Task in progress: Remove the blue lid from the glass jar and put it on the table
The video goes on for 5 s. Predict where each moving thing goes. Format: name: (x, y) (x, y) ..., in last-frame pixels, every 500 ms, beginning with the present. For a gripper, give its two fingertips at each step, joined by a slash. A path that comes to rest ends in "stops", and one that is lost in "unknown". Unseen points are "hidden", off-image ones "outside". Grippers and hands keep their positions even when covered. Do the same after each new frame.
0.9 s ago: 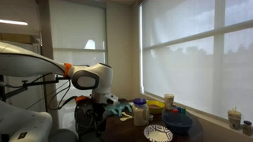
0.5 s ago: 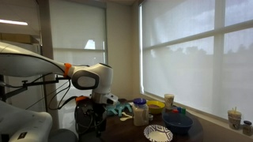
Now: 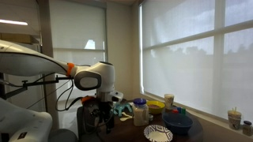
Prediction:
gripper: (109, 133)/(102, 123) (128, 114)/(121, 106) (132, 109)/(125, 102) (133, 108)/(126, 99) (135, 107)/(129, 97) (138, 107)/(133, 97) (140, 106)/(136, 95) (141, 106)/(137, 95) (142, 105)/(137, 94) stops

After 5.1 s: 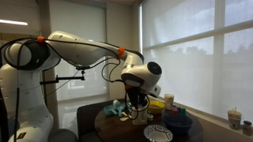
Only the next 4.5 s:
blue lid: (138, 101) (134, 104) (131, 107) (128, 109) stops
gripper: (140, 105)/(135, 94) (139, 105)/(137, 99) (139, 104)/(137, 102) (140, 102)/(138, 100) (141, 99)/(140, 96) (141, 98)/(140, 95) (142, 98)/(141, 96) (140, 91)/(135, 85) (134, 81)/(126, 77) (132, 79)/(124, 77)

